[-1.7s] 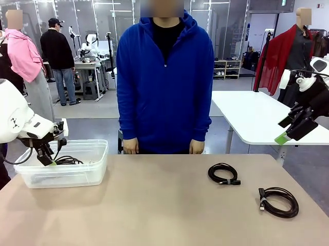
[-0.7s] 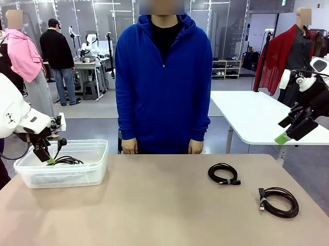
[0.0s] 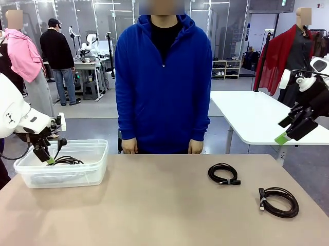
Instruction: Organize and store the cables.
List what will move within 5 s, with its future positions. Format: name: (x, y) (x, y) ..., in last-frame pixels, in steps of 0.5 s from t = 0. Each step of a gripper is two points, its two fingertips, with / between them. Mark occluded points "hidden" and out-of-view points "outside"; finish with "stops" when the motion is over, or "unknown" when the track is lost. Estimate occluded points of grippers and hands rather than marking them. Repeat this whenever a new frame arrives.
robot's left gripper: (50, 161)/(48, 145) (50, 161)/(48, 145) (50, 161)/(48, 145) (35, 157)/(34, 139) (22, 162)/(23, 142) (17, 171)/(21, 149) stops
robot's right gripper: (282, 126)/(279, 142) (282, 126)/(279, 142) (282, 125)/(279, 141) (289, 118)/(288, 135) (294, 137)/(294, 154) (300, 156)/(287, 171) (302, 163)/(285, 177) (301, 163)/(285, 177) (298, 175)/(278, 185) (293, 174)/(271, 181) (287, 182)/(265, 189)

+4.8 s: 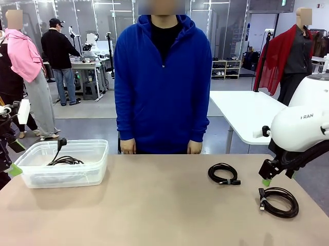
coiled black USB cable with grey strap: (279, 202) (279, 202) (279, 202) (279, 202) (279, 202) (279, 202) (279, 201) (280, 197) (283, 192) (277, 185) (258, 178)
robot's right gripper: (289, 178)/(268, 185) (283, 189)/(262, 195) (280, 197)/(258, 202) (278, 198)/(255, 201) (278, 201)/(253, 201) (274, 205)/(256, 205) (268, 206)/(262, 206) (267, 205)/(263, 205) (268, 201)/(265, 201) (272, 192)/(268, 192) (256, 178)/(253, 179)

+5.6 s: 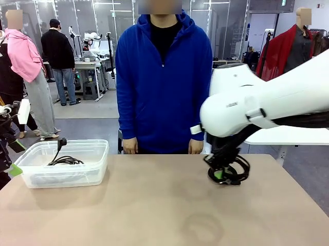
coiled black USB cable with grey strap: (234, 169) (197, 175) (175, 184) (168, 191) (164, 194) (162, 195) stops
robot's left gripper: (18, 173)/(22, 151) (18, 173)/(22, 151) (18, 173)/(22, 151) (18, 173)/(22, 151) (18, 173)/(22, 151) (18, 173)/(22, 151) (18, 173)/(22, 151) (18, 173)/(22, 151) (18, 173)/(22, 151) (45, 174)/(45, 155) (83, 170)/(80, 152)
robot's right gripper: (227, 176)/(223, 177) (187, 182)/(183, 183) (163, 193)/(160, 195) (154, 200)/(151, 202) (154, 202)/(148, 204) (159, 192)/(138, 199) (166, 185)/(145, 193) (176, 181)/(154, 190) (185, 177)/(164, 186) (200, 170)/(180, 179) (243, 155)/(226, 164)

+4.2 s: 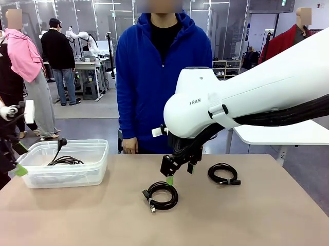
robot's left gripper: (22, 173)/(24, 152) (61, 174)/(60, 155) (98, 165)/(92, 149) (128, 165)/(118, 150) (142, 171)/(130, 157) (143, 171)/(131, 157) (144, 173)/(129, 160) (150, 184)/(132, 175) (150, 183)/(128, 178) (151, 184)/(128, 180) (155, 187)/(133, 184)
robot's right gripper: (189, 175)/(168, 184) (215, 163)/(195, 172) (260, 153)/(244, 163) (285, 156)/(272, 168) (288, 161)/(277, 174) (289, 160)/(277, 174) (289, 161)/(277, 174) (288, 155)/(277, 169) (297, 130)/(291, 143) (294, 135)/(290, 147) (297, 134)/(293, 145)

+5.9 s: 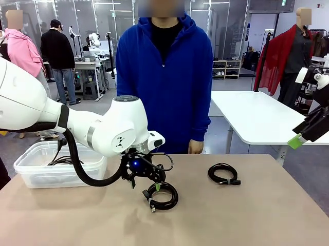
robot's left gripper: (157, 187)/(135, 185) (158, 194)/(133, 196) (161, 192)/(137, 198) (160, 194)/(138, 202) (160, 194)/(139, 202) (161, 195)/(141, 203) (158, 198)/(144, 203) (153, 201)/(149, 203) (153, 200)/(149, 202) (152, 195)/(148, 196) (151, 192)/(147, 193)

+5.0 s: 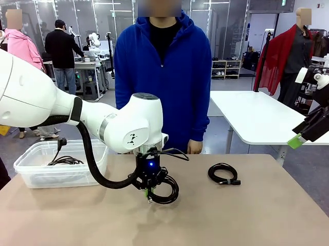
coiled black USB cable with grey strap: (163, 190) (162, 188) (156, 179) (141, 166) (120, 160) (115, 162) (112, 161) (101, 153) (90, 146) (87, 147) (85, 149)
robot's left gripper: (151, 192)/(147, 193) (150, 193)/(147, 194) (147, 179)/(144, 180) (130, 166)/(127, 166) (109, 159)/(105, 159) (103, 162)/(99, 162) (103, 163)/(99, 162) (89, 152)/(86, 152) (76, 144)/(72, 144) (72, 144)/(69, 144) (75, 150)/(71, 150)

